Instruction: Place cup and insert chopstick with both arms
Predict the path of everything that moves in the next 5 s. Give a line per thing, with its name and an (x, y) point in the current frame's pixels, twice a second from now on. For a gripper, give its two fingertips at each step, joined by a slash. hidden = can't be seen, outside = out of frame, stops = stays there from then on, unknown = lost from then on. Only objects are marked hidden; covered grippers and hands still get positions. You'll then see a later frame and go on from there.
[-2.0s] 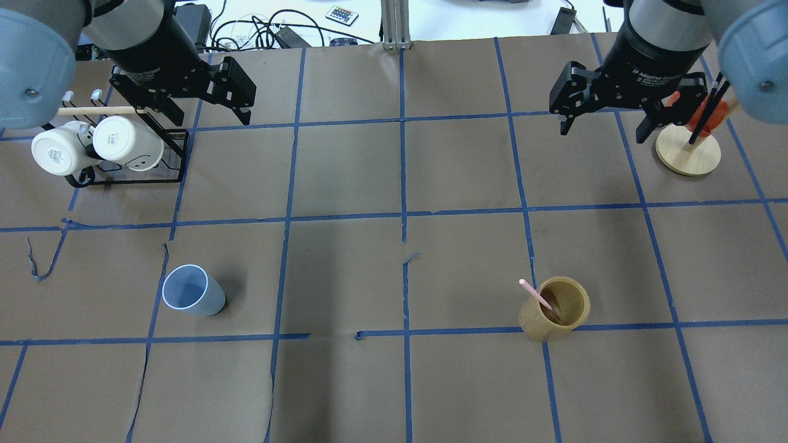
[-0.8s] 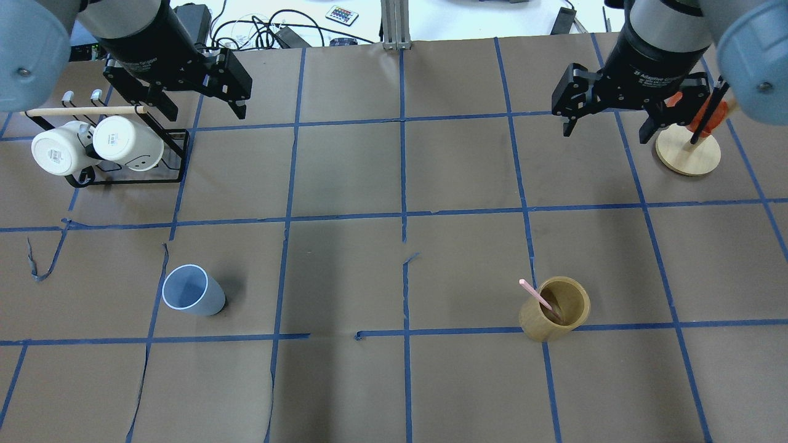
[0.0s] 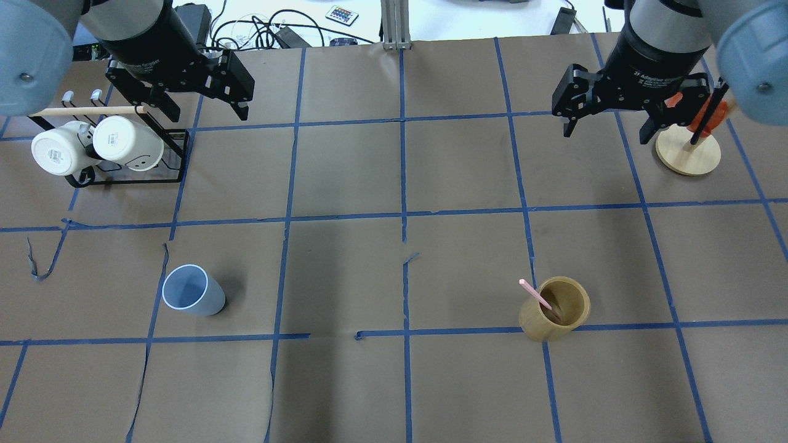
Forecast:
light blue cup: (193, 290) (193, 290) (193, 290) (193, 290) (193, 290) (193, 290) (193, 290) (196, 287) (230, 274) (331, 258) (390, 269)
pink chopstick: (543, 303) (543, 303) (543, 303) (543, 303) (543, 303) (543, 303) (543, 303) (543, 303) (543, 302) (543, 298) (548, 280)
robot's left gripper: (180, 117)/(243, 115) (180, 118)/(243, 116) (179, 119)/(241, 117) (151, 147)/(209, 153) (115, 218)/(165, 220) (130, 266)/(177, 264) (140, 281)/(185, 277) (169, 285)/(178, 285) (201, 274)/(203, 274) (304, 257)/(306, 257) (372, 269)/(374, 269)
robot's right gripper: (570, 131)/(640, 137) (571, 132)/(640, 139) (574, 133)/(643, 140) (577, 155)/(643, 175) (546, 214)/(599, 246) (518, 254)/(562, 292) (504, 264)/(540, 302) (505, 278)/(529, 307) (512, 292)/(520, 302) (511, 291)/(513, 294) (515, 271)/(517, 274)

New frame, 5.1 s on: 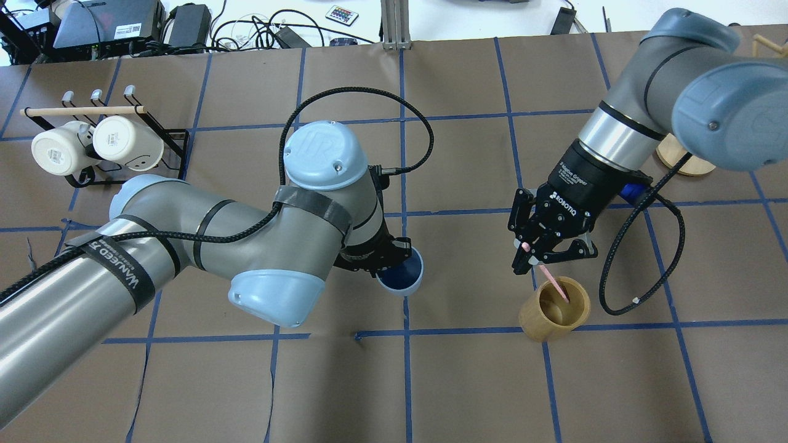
pink chopstick: (549, 277) (552, 258) (547, 245) (535, 230) (504, 217) (438, 205) (392, 209) (381, 219) (381, 230) (382, 239) (382, 260)
robot's left gripper: (376, 271)/(378, 271) (381, 282)/(383, 281) (379, 279)/(387, 278) (336, 210)/(386, 208) (241, 155)/(298, 154) (192, 131)/(252, 128) stops
robot's right gripper: (516, 268)/(518, 271) (521, 249)/(523, 251) (515, 235)/(517, 238) (512, 227)/(514, 230) (481, 196)/(482, 199) (412, 188)/(413, 191) (360, 192)/(362, 195) (351, 201)/(352, 204) (353, 214)/(354, 217) (356, 224)/(358, 230) (369, 193)/(386, 239)

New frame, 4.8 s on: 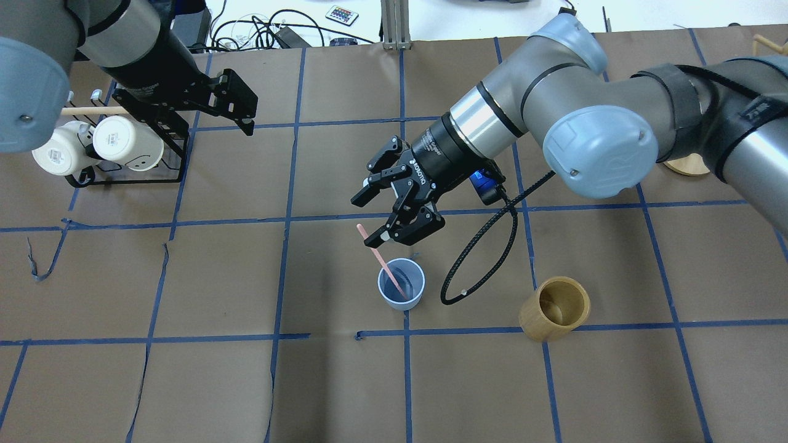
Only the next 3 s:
robot's right gripper: (357, 208)/(368, 241) (404, 163)/(430, 213) (472, 141)/(525, 174) (522, 134)/(586, 145) (533, 140)/(599, 138) (541, 140)/(608, 133) (552, 136)/(620, 129)

